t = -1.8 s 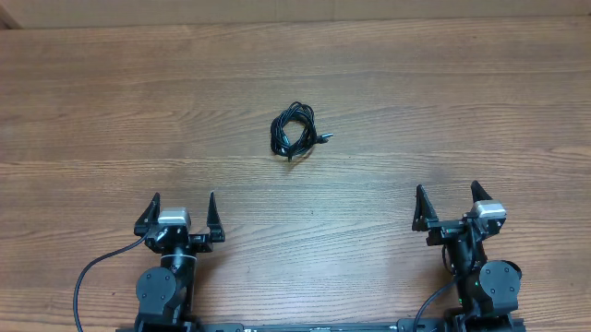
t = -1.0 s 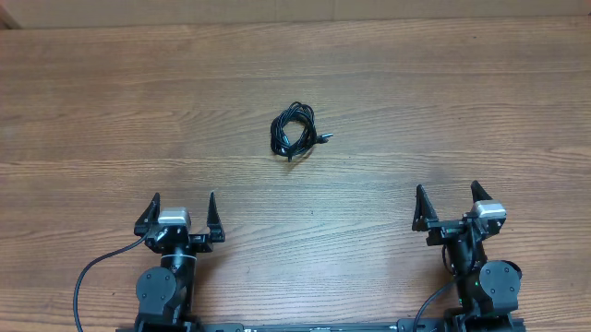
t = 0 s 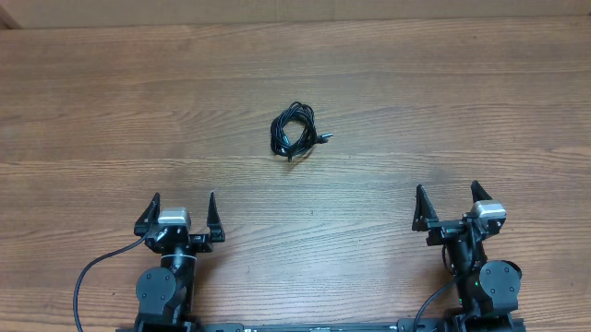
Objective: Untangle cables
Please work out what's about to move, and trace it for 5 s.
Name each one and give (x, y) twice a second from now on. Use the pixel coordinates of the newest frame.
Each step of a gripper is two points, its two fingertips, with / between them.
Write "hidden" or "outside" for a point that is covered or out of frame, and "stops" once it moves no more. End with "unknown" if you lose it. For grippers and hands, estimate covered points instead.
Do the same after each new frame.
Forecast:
robot's right gripper: (421, 188)/(469, 183) (421, 188)/(469, 183) (420, 188)/(468, 184) (408, 196)/(453, 186) (405, 200)/(449, 190) (405, 201)/(448, 192) (405, 201)/(448, 192) (406, 200)/(450, 193) (408, 199)/(452, 193) (408, 199)/(451, 193) (408, 192)/(451, 184)

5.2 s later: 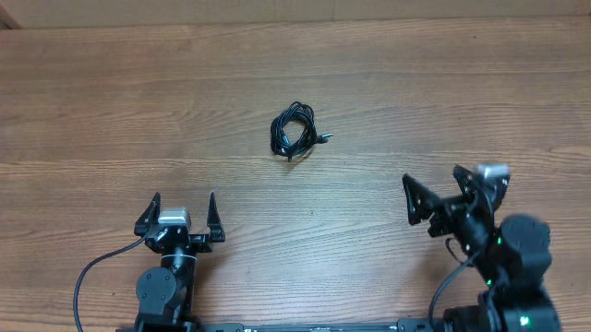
robot's left gripper: (160, 196)/(211, 195) (160, 196)/(211, 195) (154, 190)/(206, 187) (138, 177)/(197, 177) (156, 125)/(217, 136) (182, 100)/(237, 107) (213, 109)/(229, 109) (226, 125)/(243, 125) (251, 130)/(268, 127) (268, 136)/(280, 134) (273, 138)/(288, 135)
robot's right gripper: (406, 178)/(451, 168) (380, 159)/(418, 151) (364, 173)/(395, 181) (365, 171)/(394, 187) (368, 170)/(398, 187) stops

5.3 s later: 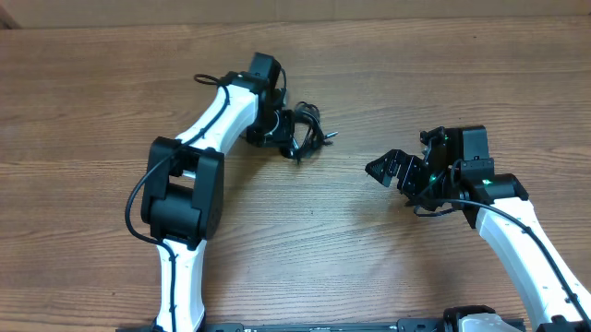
black cable bundle: (302, 132) (311, 149) (319, 167) (327, 181) (330, 184) (332, 185) (335, 183) (338, 179) (337, 172) (330, 167) (341, 176)
robot's left gripper: (283, 145)/(290, 144) (278, 152)/(281, 152) (299, 157)/(300, 158) (317, 163)/(317, 163) (322, 166)/(322, 167) (323, 169)/(323, 169) (328, 169)/(328, 169) (330, 167)/(331, 167) (322, 157)/(322, 157) (307, 153)/(308, 154) (329, 163)/(330, 164)
robot's right gripper: (368, 170)/(398, 187) (369, 169)/(399, 185) (367, 166)/(396, 182) (366, 175)/(386, 199) (368, 166)/(378, 184) (372, 168)/(381, 186) (368, 172)/(375, 189) (375, 180)/(375, 180) (376, 181)/(376, 181) (378, 178)/(385, 191) (369, 168)/(380, 188)

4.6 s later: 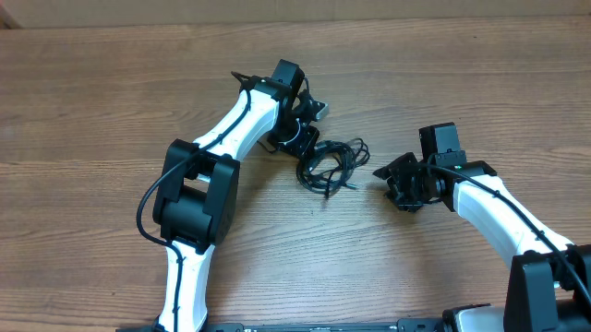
black cable bundle: (330, 166) (344, 178) (353, 183) (356, 187) (359, 190) (352, 185) (365, 192) (364, 192) (365, 194) stops
robot's left gripper: (312, 155)/(314, 156) (331, 165)/(332, 166) (343, 176)/(344, 177) (346, 180)/(346, 181) (342, 173)/(343, 174) (310, 160)/(313, 161) (310, 162)/(328, 172) (336, 171)/(347, 181) (342, 193)/(345, 194) stops
robot's right gripper: (375, 176)/(385, 192) (368, 166)/(379, 185) (373, 164)/(382, 181) (379, 168)/(386, 180) (400, 195)/(400, 195) (408, 199)/(408, 199) (407, 177)/(407, 177) (402, 174)/(402, 174) (400, 171)/(400, 171) (404, 154)/(404, 154) (427, 165)/(427, 165)

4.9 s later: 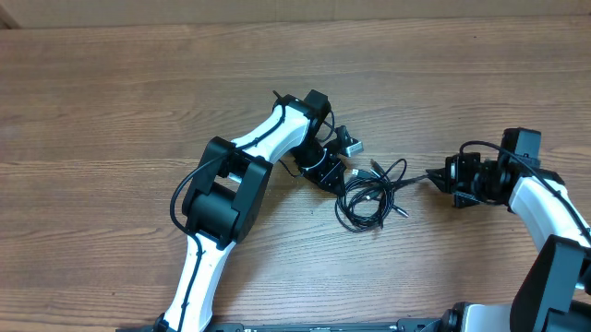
black cable bundle: (368, 196) (372, 181) (375, 173) (377, 175) (378, 178) (378, 180) (377, 180) (377, 180) (372, 171) (367, 161) (349, 158)
robot's left gripper: (344, 193)/(344, 193) (345, 192)/(345, 192) (344, 192)/(345, 192) (336, 175)/(349, 183) (354, 128)/(378, 149) (365, 125)/(390, 148) (373, 130)/(399, 153) (385, 147)/(397, 158) (387, 135)/(387, 135) (334, 113)/(334, 113) (278, 110)/(280, 109)
robot's right gripper: (427, 174)/(427, 174) (424, 116)/(424, 116) (420, 128)/(418, 131) (415, 163)/(421, 178) (395, 189)/(402, 200) (372, 202)/(379, 212) (372, 202)/(379, 212) (372, 202)/(379, 212) (376, 208)/(376, 208) (374, 200)/(374, 200) (374, 211)/(374, 211)

